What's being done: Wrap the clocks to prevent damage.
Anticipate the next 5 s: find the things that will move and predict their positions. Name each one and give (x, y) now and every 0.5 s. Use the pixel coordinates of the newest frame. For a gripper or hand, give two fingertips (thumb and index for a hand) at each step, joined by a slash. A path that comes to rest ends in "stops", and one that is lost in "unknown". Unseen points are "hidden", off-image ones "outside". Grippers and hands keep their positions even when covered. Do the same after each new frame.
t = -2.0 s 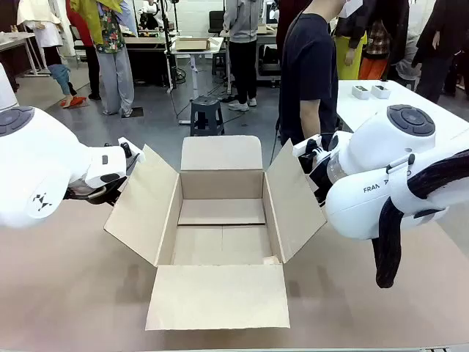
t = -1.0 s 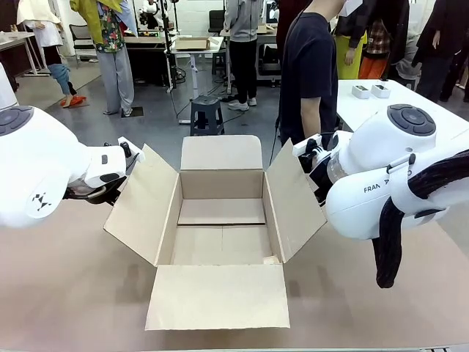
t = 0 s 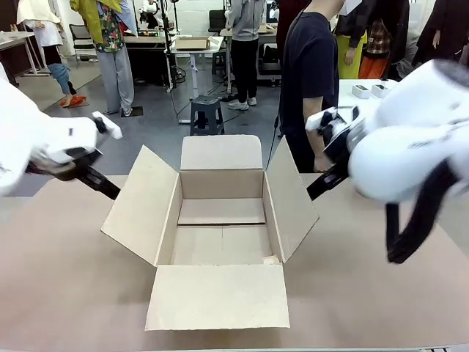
small white clock: (381, 92) (381, 92) (381, 92) (381, 92) (381, 92) (383, 93) (395, 102) (406, 111) stops
hand on the left: (330, 168)/(325, 172) (330, 168)/(325, 172) (331, 168)/(325, 172) (332, 146)/(322, 151) (333, 136)/(322, 140) (330, 136)/(319, 140) (335, 140)/(323, 144) (340, 145)/(327, 149) (340, 153)/(327, 156) (331, 163)/(318, 164) (325, 164)/(313, 164)
hand on the right: outside outside outside outside (372, 80)/(382, 77) (375, 91)/(388, 88) (386, 100)/(400, 96) (397, 108)/(412, 105) (385, 101)/(400, 97) (354, 92)/(365, 89) (355, 93)/(367, 89)
robot's left gripper: (115, 197)/(93, 181) (36, 150)/(12, 126) (40, 158)/(17, 135) (47, 154)/(37, 141) outside/(4, 99) outside outside stops
robot's right gripper: (337, 179)/(313, 195) (412, 133)/(381, 154) (411, 136)/(380, 156) (402, 136)/(379, 142) (450, 90)/(453, 86) outside outside stops

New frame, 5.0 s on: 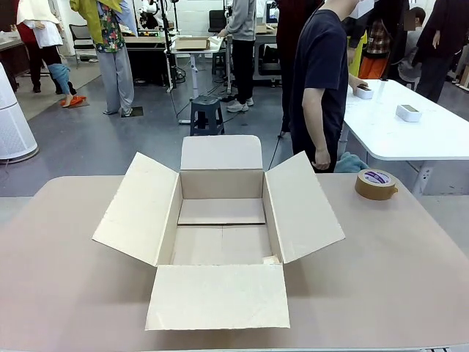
small white clock: (363, 92) (380, 95) (391, 109) (392, 113) (392, 113) hidden hidden hidden hidden hidden hidden
bubble wrap sheet: (384, 116) (384, 116) (384, 116) (384, 116) (384, 116) (385, 116) (386, 116) (388, 117) (389, 117) (390, 117) (394, 117)
hand on the left: (325, 164)/(313, 164) (329, 166)/(317, 166) (331, 167)/(318, 168) (349, 156)/(340, 158) (391, 127)/(393, 132) (404, 115)/(411, 121) (398, 115)/(404, 119) (392, 115)/(398, 117) (386, 115)/(392, 115) (386, 111)/(392, 110) (400, 103)/(407, 101)
hand on the right: (355, 93)/(367, 89) (370, 96)/(383, 89) (381, 110)/(395, 103) (383, 112)/(397, 107) (384, 110)/(397, 107) outside outside outside outside outside outside
robot's left gripper: outside outside outside outside outside outside outside (13, 86)/(13, 86) (15, 86)/(15, 86) (23, 86)/(23, 86) (38, 83)/(38, 83)
robot's right gripper: outside outside outside outside outside outside outside (391, 103)/(391, 103) (338, 129)/(338, 129) (342, 125)/(341, 125) (323, 145)/(322, 145)

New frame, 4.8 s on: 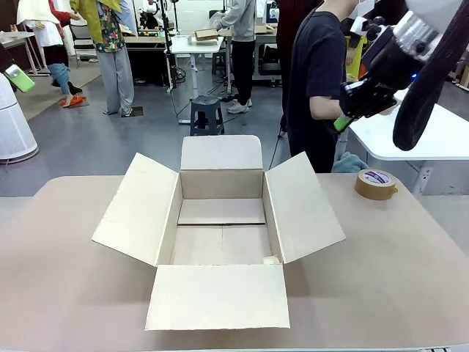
bubble wrap sheet: (391, 117) (399, 117) (401, 118) (404, 118) (407, 119) (410, 119) (413, 119) (414, 119) (414, 119) (413, 117) (409, 115)
hand on the left: (392, 107)/(398, 104) (413, 96)/(420, 96) (425, 105)/(433, 106) (438, 113)/(446, 115) (448, 119)/(456, 122) (455, 122)/(461, 126) (461, 125)/(466, 130) (465, 127)/(468, 132) (464, 126)/(468, 131) (460, 118)/(467, 123) outside
robot's left gripper: (29, 86)/(29, 86) (49, 86)/(49, 86) (78, 124)/(78, 124) (111, 162)/(111, 162) (136, 164)/(136, 164) (138, 183)/(137, 183) (124, 193)/(124, 193) (131, 202)/(130, 202) (129, 215)/(129, 215) stops
robot's right gripper: (336, 131)/(336, 131) (309, 162)/(309, 162) (303, 186)/(303, 186) (313, 200)/(312, 200) (315, 204)/(314, 204) (316, 206)/(316, 206) (317, 209)/(317, 209) (317, 213)/(316, 213) (315, 216)/(315, 216) stops

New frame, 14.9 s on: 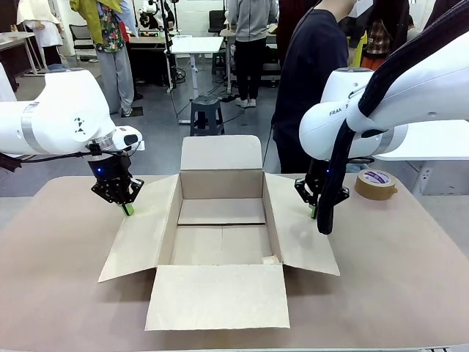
small white clock: hidden hidden hidden hidden hidden hidden hidden (268, 117) (239, 112) (227, 184) (221, 239)
small white clock: hidden hidden hidden hidden hidden hidden hidden (266, 113) (239, 106) (227, 170) (222, 220)
bubble wrap sheet: hidden hidden hidden hidden hidden hidden hidden (267, 110) (239, 102) (227, 170) (221, 221)
hand on the left: outside outside outside outside outside outside (295, 110)/(295, 119) (250, 104)/(246, 114) (221, 94)/(212, 107) (208, 160)/(196, 175) (191, 182)/(184, 193)
hand on the right: outside outside outside outside outside outside outside (277, 100)/(283, 111) (264, 95)/(267, 109) (246, 156)/(257, 172) (249, 170)/(260, 183)

